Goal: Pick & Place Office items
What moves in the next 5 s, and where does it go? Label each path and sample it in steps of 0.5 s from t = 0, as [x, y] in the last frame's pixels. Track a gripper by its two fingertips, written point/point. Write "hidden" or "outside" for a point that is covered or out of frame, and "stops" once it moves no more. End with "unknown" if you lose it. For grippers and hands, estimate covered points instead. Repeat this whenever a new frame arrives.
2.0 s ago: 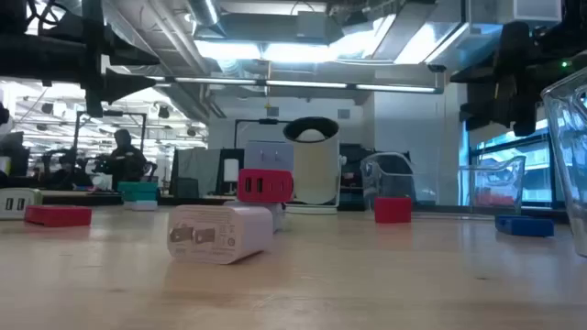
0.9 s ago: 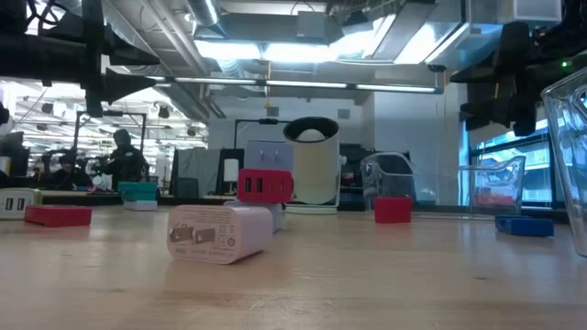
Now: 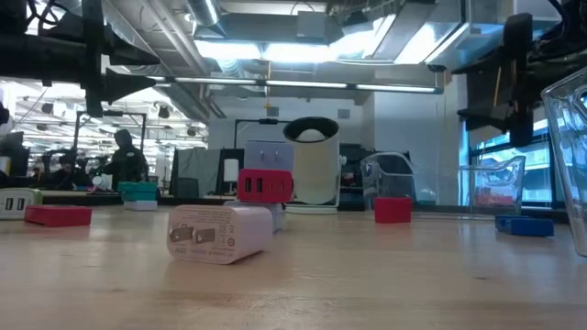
red charger: [393, 210] [393, 210] [393, 210] [393, 210] [393, 210] [393, 210] [393, 210] [393, 210] [394, 210] [389, 196] [363, 126]
robot's left gripper: [157, 82]/[161, 63] [157, 82]/[160, 62] [155, 83]/[160, 64] [153, 86]/[159, 67] [153, 86]/[159, 68] [154, 95]/[160, 78] stops
robot's right gripper: [452, 74]/[458, 112] [452, 77]/[460, 113] [457, 40]/[453, 84] outside/[434, 36] [402, 21]/[388, 44] [405, 85]/[376, 104] [410, 171]/[375, 167] [412, 202]/[381, 188] [405, 219]/[381, 205] [391, 213]/[386, 210] [377, 170]/[374, 168]

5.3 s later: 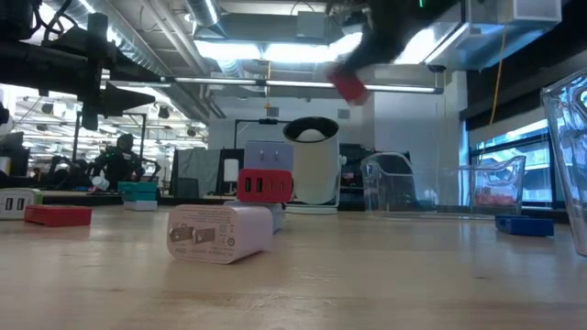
red charger: [348, 84] hidden hidden [358, 8] [407, 102] [433, 170] [440, 202] [437, 206] stops
robot's left gripper: [156, 100]/[161, 81] [159, 97]/[162, 77] [160, 93]/[162, 72] [153, 100]/[160, 81] [144, 104]/[154, 88] [141, 107]/[152, 90] [139, 107]/[150, 91] [139, 107]/[150, 91] [134, 108]/[146, 93] [134, 108]/[146, 93] [115, 108]/[132, 98]
robot's right gripper: [335, 69]/[336, 71] outside outside [355, 2]/[356, 8] [399, 99]/[402, 101] [423, 163]/[428, 164] [427, 197]/[433, 198] [420, 195]/[433, 196] [404, 143]/[423, 146] [402, 116]/[426, 129] [452, 145]/[491, 151]

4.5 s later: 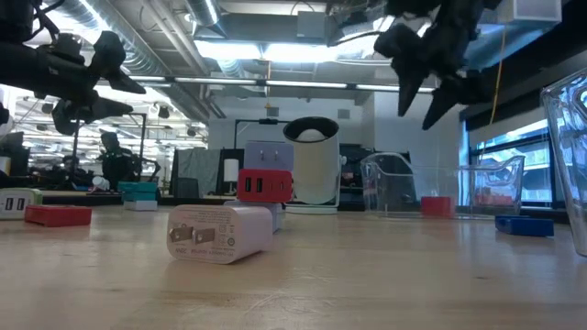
dark blue charger: [524, 225] [525, 225] [526, 225] [519, 216] [484, 167] [449, 117] [419, 81] [394, 64] [370, 47] [404, 103] [432, 145]
robot's left gripper: [134, 108]/[146, 93] [115, 108]/[132, 98] [115, 108]/[132, 98] [115, 108]/[132, 98] [115, 108]/[132, 98] [115, 108]/[132, 98] [115, 108]/[132, 98] [115, 109]/[132, 97] [123, 109]/[137, 95] stops
robot's right gripper: [402, 116]/[426, 129] [452, 145]/[491, 151] [507, 225]/[555, 221] [501, 241]/[548, 241] [504, 239]/[537, 239] [458, 166]/[486, 175] [396, 56]/[409, 68] [362, 15]/[370, 26] [356, 31]/[362, 42] [403, 119]/[416, 125] [430, 150]/[447, 154]

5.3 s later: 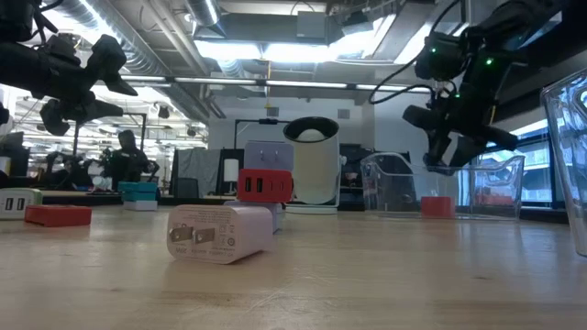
dark blue charger: [439, 165] [440, 184] [441, 195] hidden hidden hidden hidden hidden hidden hidden hidden
robot's left gripper: [124, 109]/[138, 94] [127, 109]/[140, 94] [128, 109]/[141, 93] [140, 106]/[151, 90] [159, 73]/[164, 53] [189, 76]/[196, 72] [164, 142]/[174, 140] [165, 155]/[154, 159] [155, 166]/[137, 167] [157, 169]/[146, 173] [159, 169]/[144, 173]
robot's right gripper: [430, 171]/[446, 175] [433, 192]/[450, 195] [430, 193]/[453, 196] [402, 139]/[424, 145] [380, 100]/[398, 110] [378, 97]/[396, 107] stops

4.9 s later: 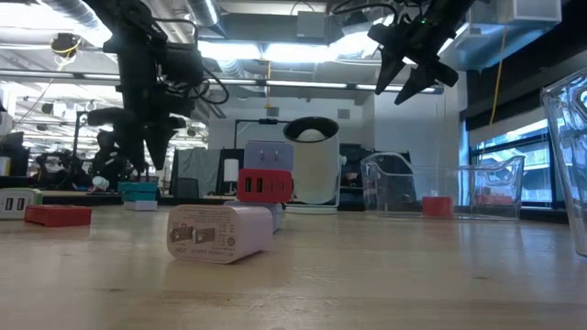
teal charger: [138, 187] [138, 187] [138, 187] [138, 187] [138, 187] [138, 187] [171, 143] [205, 99] [226, 72] hidden hidden
robot's left gripper: [160, 170]/[143, 173] [159, 170]/[149, 172] [159, 170]/[149, 172] [159, 172]/[142, 175] [153, 191]/[129, 194] [150, 192]/[130, 194] [148, 188]/[133, 191] [181, 150]/[174, 152] outside outside outside
robot's right gripper: [377, 95]/[396, 104] [377, 95]/[396, 105] [377, 95]/[396, 105] [377, 95]/[397, 105] [377, 95]/[397, 105] [378, 95]/[397, 105] [378, 95]/[397, 105] [378, 95]/[396, 104] [378, 96]/[396, 104] [347, 60]/[358, 68] outside

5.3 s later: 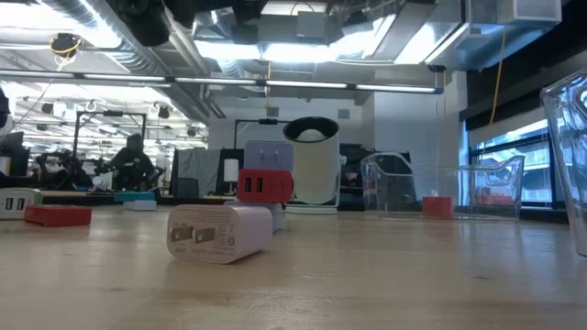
teal charger: hidden hidden hidden hidden hidden hidden [381, 67] [449, 140] [456, 173] [458, 193] [453, 199]
robot's right gripper: outside outside outside outside outside outside [415, 80]/[418, 82] [451, 136]/[456, 136] [459, 164]/[463, 162] [454, 182]/[460, 181] [446, 182]/[459, 178]

